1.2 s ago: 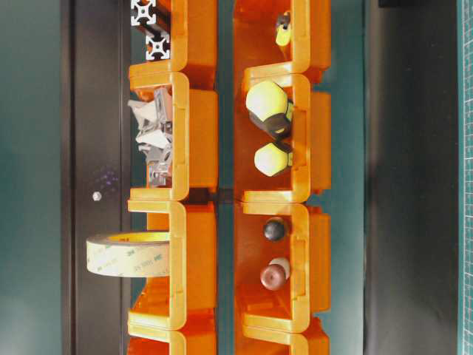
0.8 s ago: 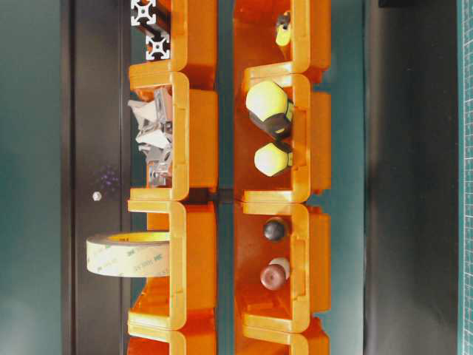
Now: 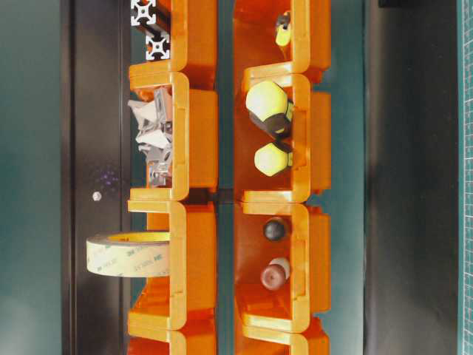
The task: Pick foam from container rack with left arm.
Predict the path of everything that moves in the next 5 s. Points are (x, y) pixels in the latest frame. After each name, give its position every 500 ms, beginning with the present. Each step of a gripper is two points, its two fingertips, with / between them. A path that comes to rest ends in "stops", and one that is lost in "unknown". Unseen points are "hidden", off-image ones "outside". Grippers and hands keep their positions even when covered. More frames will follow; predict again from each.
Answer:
roll of 3M foam tape: (139, 254) (139, 254) (139, 254) (127, 249) (112, 242) (208, 249) (305, 257) (402, 265) (414, 268) hidden hidden
black robot gripper: outside outside (52, 238)/(117, 272) (64, 217)/(104, 241) (65, 203)/(77, 212) (194, 234)/(199, 244) (325, 265)/(323, 276) (455, 295)/(446, 307) (471, 299)/(460, 309) (431, 299)/(423, 307) (391, 298)/(386, 305)

